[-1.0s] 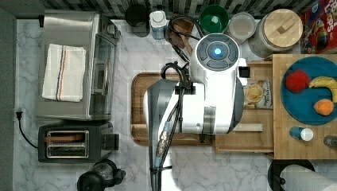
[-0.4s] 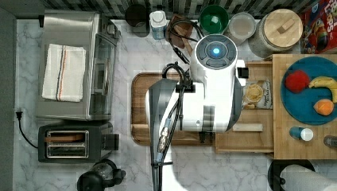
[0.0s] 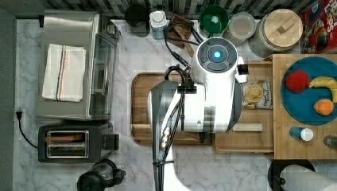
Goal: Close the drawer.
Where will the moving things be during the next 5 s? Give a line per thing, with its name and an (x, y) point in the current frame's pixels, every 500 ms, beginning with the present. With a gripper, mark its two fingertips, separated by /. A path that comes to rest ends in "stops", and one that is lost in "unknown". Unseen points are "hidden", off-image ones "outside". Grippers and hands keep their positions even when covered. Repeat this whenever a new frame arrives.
wooden drawer with black handle: (244, 107) (244, 107) (244, 107) (244, 107) (244, 107) (245, 107) (246, 107) (249, 107) (261, 107) (276, 107) (289, 107)
bag of potato chips: (249, 95) (249, 95) (249, 95) (249, 95) (249, 95) (250, 95) (252, 95) (255, 95) (266, 95) hidden hidden
cream-colored stick: (247, 127) (247, 127) (247, 127) (247, 127) (247, 127) (248, 127) (250, 127) (253, 127) (264, 127) hidden hidden
gripper: (209, 92)/(197, 84) (211, 104)/(186, 96) (200, 110)/(186, 107) (187, 101)/(183, 101) (186, 104)/(182, 104) (191, 110)/(187, 109) (200, 107)/(196, 107) (204, 104)/(200, 105) (214, 104)/(210, 105) (239, 105)/(235, 105) (255, 103)/(251, 103)

